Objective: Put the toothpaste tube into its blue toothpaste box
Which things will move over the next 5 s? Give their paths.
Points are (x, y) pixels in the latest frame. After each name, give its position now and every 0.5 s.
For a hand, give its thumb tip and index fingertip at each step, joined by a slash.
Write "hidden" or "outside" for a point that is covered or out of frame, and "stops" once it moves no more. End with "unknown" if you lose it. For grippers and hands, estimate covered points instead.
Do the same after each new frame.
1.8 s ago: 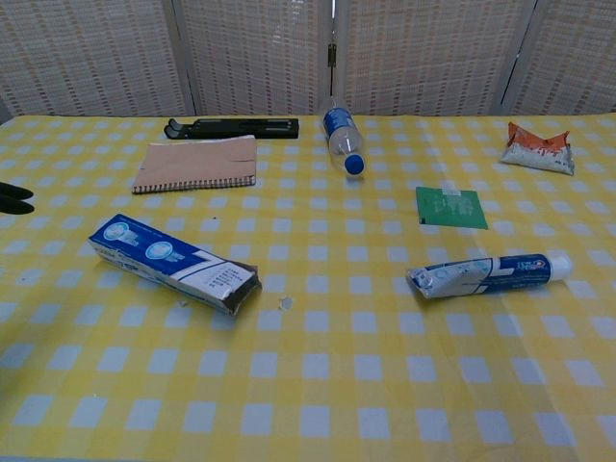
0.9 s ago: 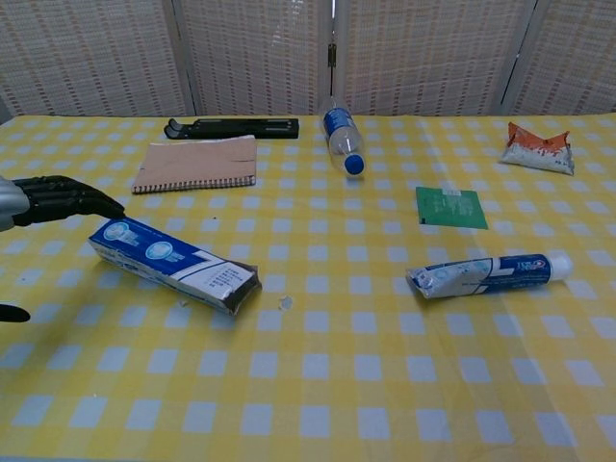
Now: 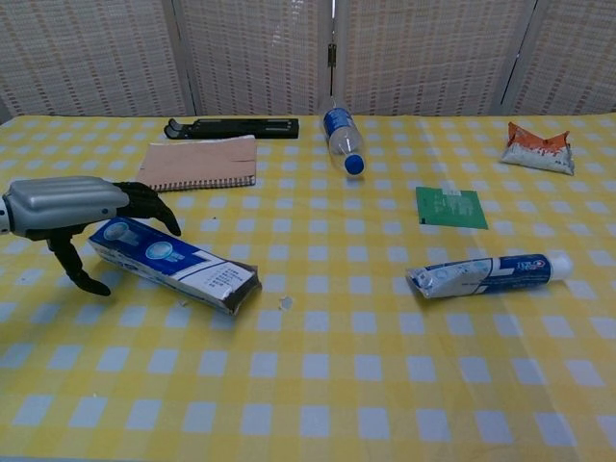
blue toothpaste box: (174, 264) (155, 269) (137, 267) (118, 249) (104, 234) (106, 227) (106, 220) (98, 212) (85, 203) (80, 182) (82, 188)
toothpaste tube: (489, 275) (489, 275) (489, 275) (489, 275) (489, 275) (489, 275) (489, 275) (486, 276) (476, 277) (483, 243) (459, 149)
left robot hand: (110, 293)/(180, 235) (111, 290)/(164, 242) (107, 287)/(150, 241) (89, 279)/(132, 223) (74, 268)/(115, 207) (77, 263)/(119, 200) (78, 257)/(119, 193) (71, 250)/(111, 185) (59, 242)/(98, 175) (51, 226)/(85, 155) (50, 236)/(84, 161)
right robot hand: outside outside outside outside (614, 250)/(581, 185) (552, 276)/(512, 222) (492, 294)/(451, 253) (455, 294)/(424, 264) (435, 293)/(414, 269) (453, 244)/(434, 216) (466, 116)/(465, 85)

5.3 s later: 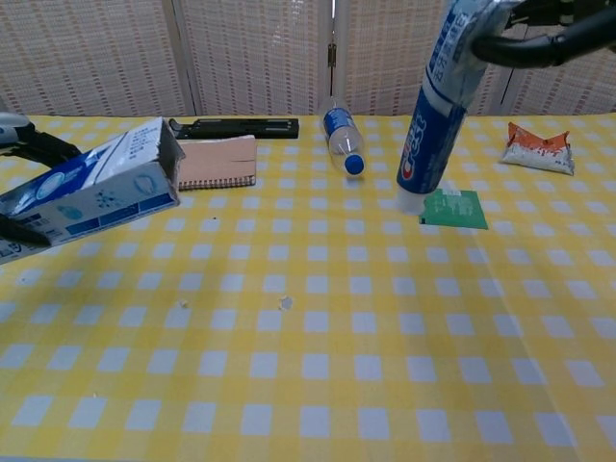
blue toothpaste box: (84, 192) (124, 193) (179, 195) (196, 185) (200, 177) (210, 181) (218, 179) (215, 164) (222, 181) (237, 173) (198, 100)
toothpaste tube: (445, 96) (391, 31) (347, 8) (336, 0) (340, 0) (339, 0) (329, 2) (314, 5) (354, 138) (423, 219) (438, 135)
left robot hand: (50, 243)/(85, 165) (91, 254)/(123, 171) (144, 268)/(177, 180) (163, 259)/(194, 172) (166, 251)/(196, 165) (175, 256)/(206, 167) (188, 259)/(214, 162) (190, 248)/(212, 149) (184, 231)/(210, 150) (177, 198)/(209, 133) (142, 128)/(189, 76)

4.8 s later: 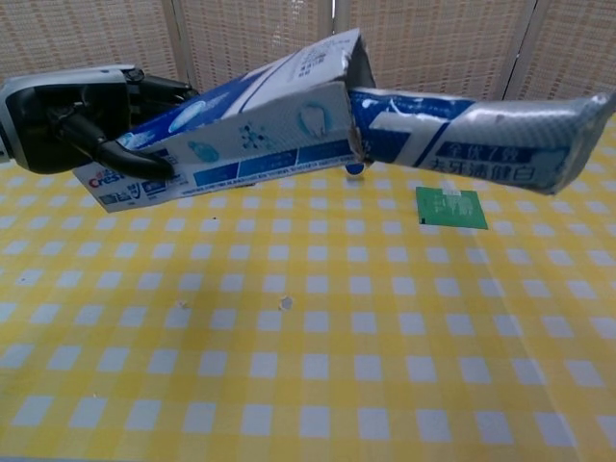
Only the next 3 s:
blue toothpaste box: (236, 132) (156, 64) (95, 18) (117, 78) (142, 195) (135, 256) (144, 274)
left robot hand: (173, 172)/(204, 103) (106, 77)/(171, 46) (62, 9)/(146, 8) (100, 77)/(151, 64) (110, 225)/(130, 172) (105, 271)/(129, 226) (89, 250)/(130, 166)

